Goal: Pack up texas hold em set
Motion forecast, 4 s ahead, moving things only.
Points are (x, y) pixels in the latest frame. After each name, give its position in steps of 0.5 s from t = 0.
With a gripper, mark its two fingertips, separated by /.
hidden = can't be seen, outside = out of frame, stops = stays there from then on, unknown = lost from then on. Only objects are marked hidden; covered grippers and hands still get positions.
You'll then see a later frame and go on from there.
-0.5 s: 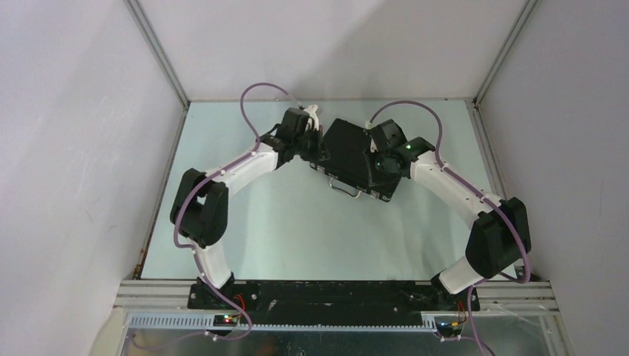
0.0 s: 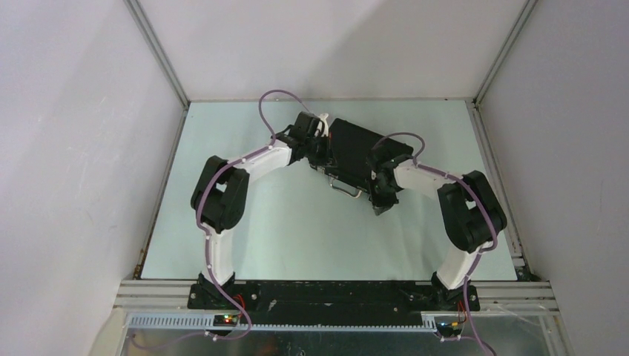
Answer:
robot's left gripper: (337, 165)/(337, 165) (336, 163)/(336, 163) (335, 164)/(335, 164) (323, 165)/(323, 165) (267, 144)/(293, 145) (221, 182)/(250, 180) (210, 180)/(237, 175) (202, 177)/(229, 169) (202, 177)/(229, 170)
robot's right gripper: (378, 212)/(378, 212) (367, 188)/(367, 188) (372, 202)/(372, 202) (380, 172)/(380, 172) (383, 158)/(412, 156) (412, 174)/(440, 176) (418, 173)/(446, 175) stops

